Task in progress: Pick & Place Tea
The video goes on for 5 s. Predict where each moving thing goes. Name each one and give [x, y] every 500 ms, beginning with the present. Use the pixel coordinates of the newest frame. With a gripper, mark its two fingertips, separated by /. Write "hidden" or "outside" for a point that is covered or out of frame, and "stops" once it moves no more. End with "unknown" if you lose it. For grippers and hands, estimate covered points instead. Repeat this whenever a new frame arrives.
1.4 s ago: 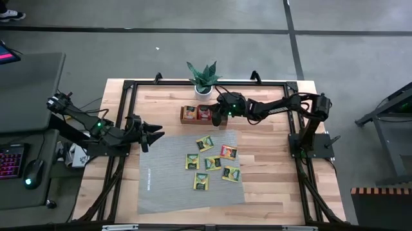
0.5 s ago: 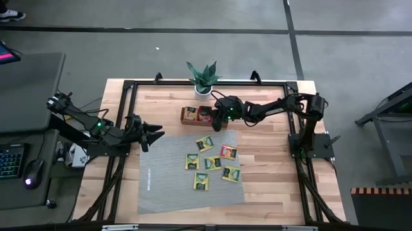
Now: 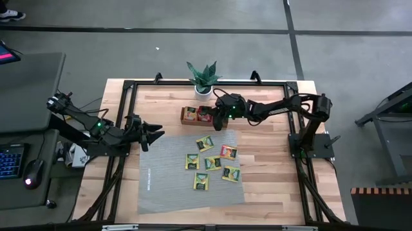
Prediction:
robot's left gripper: [163, 127]/[165, 132] [163, 127]/[165, 132] [163, 127]/[165, 132] [163, 129]/[165, 134] [166, 132]/[167, 137] [187, 137]/[189, 140] [218, 148]/[221, 152] [221, 148]/[220, 156] [229, 145]/[228, 154] [227, 148]/[226, 156] [226, 147]/[226, 155]
robot's right gripper: [206, 112]/[206, 112] [208, 115]/[208, 115] [208, 117]/[208, 116] [208, 119]/[209, 113] [217, 114]/[219, 107] [233, 130]/[237, 124] [247, 143]/[251, 138] [243, 148]/[245, 143] stops

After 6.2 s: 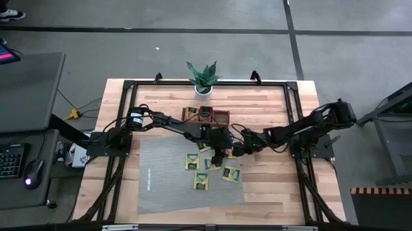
robot's left gripper: [228, 147]/[228, 155] [228, 147]/[227, 155] [225, 147]/[225, 155] [223, 145]/[223, 153] [223, 146]/[223, 154] [223, 145]/[224, 153] [224, 145]/[224, 153] [224, 145]/[224, 153] [224, 144]/[225, 152] [225, 140]/[225, 150] [219, 133]/[220, 147]
robot's right gripper: [232, 153]/[236, 152] [235, 153]/[236, 153] [236, 154]/[236, 154] [243, 150]/[243, 150] [242, 145]/[242, 145] [236, 146]/[241, 145] [233, 149]/[238, 148] stops

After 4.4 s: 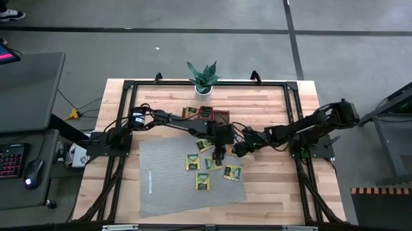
robot's left gripper: [226, 140]/[226, 149] [217, 136]/[218, 150] [206, 112]/[208, 128] [200, 116]/[204, 131] [222, 137]/[224, 150] [223, 145]/[226, 158] [224, 142]/[228, 156] [222, 141]/[228, 153] [223, 144]/[227, 154] [226, 149]/[228, 155] [226, 153]/[227, 158]
robot's right gripper: [236, 150]/[236, 150] [236, 150]/[236, 150] [233, 146]/[233, 146] [238, 139]/[238, 139] [238, 141]/[238, 141] [241, 140]/[241, 140] [241, 141]/[241, 141] [241, 140]/[241, 140] [241, 139]/[241, 139] [240, 138]/[242, 136] [239, 138]/[243, 134]

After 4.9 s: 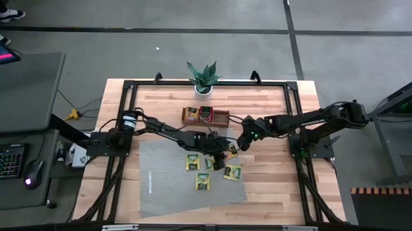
orange tea bag: [230, 151] [232, 153] [233, 154] [234, 155] [234, 155] [234, 155] [233, 155] [233, 154] [235, 150] [240, 140] [233, 118]
robot's left gripper: [226, 151]/[228, 156] [223, 155]/[224, 160] [224, 154]/[226, 159] [225, 154]/[226, 158] [225, 154]/[226, 158] [225, 154]/[226, 158] [225, 153]/[226, 158] [222, 144]/[224, 158] [217, 135]/[221, 150] [208, 131]/[212, 146] [199, 108]/[206, 123]
robot's right gripper: [239, 138]/[243, 135] [239, 144]/[243, 141] [237, 151]/[242, 150] [238, 155]/[244, 153] [236, 157]/[241, 155] [239, 154]/[239, 154] [240, 154]/[240, 154] [240, 154]/[240, 154] [241, 151]/[241, 151] [245, 141]/[245, 141] [239, 119]/[239, 119]

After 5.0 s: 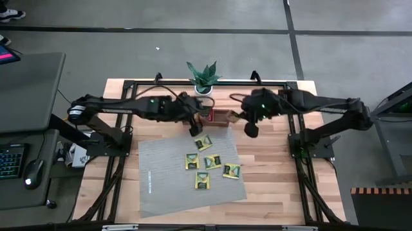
orange tea bag: [232, 116] [209, 113] [203, 110] [197, 109] [196, 110] [196, 110] [196, 111] [196, 112] [195, 113] stops
robot's left gripper: [199, 106]/[206, 122] [198, 107]/[203, 123] [188, 97]/[193, 112] [193, 99]/[196, 113] [196, 102]/[200, 116] [197, 103]/[200, 112] [197, 103]/[200, 110] [198, 105]/[199, 108] [198, 108]/[198, 108] [195, 106]/[195, 106] [195, 109]/[195, 109]
robot's right gripper: [238, 118]/[238, 118] [219, 111]/[219, 111] [208, 108]/[208, 108] [203, 109]/[203, 109] [202, 111]/[202, 111] [203, 112]/[203, 112] [203, 112]/[203, 112] [203, 112]/[203, 112] [203, 111]/[203, 111] [206, 109]/[207, 104] [220, 103]/[223, 94]

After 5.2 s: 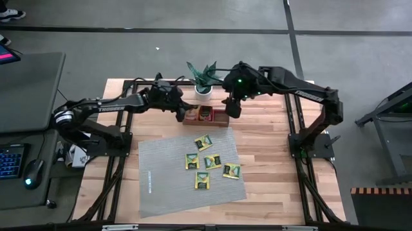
robot's left gripper: [193, 107]/[193, 107] [190, 105]/[190, 105] [192, 109]/[192, 109] [192, 109]/[192, 109] [192, 108]/[192, 111] [196, 102]/[197, 107] [197, 96]/[198, 102] [188, 105]/[189, 110] [186, 130]/[187, 135] [183, 148]/[186, 154] [203, 164]/[204, 171]
robot's right gripper: [222, 102]/[226, 92] [224, 103]/[228, 93] [224, 103]/[229, 93] [224, 103]/[229, 93] [224, 103]/[229, 94] [224, 105]/[228, 96] [232, 118]/[236, 109] [233, 144]/[236, 136] [232, 152]/[234, 144] [233, 155]/[234, 147] [239, 169]/[241, 163]

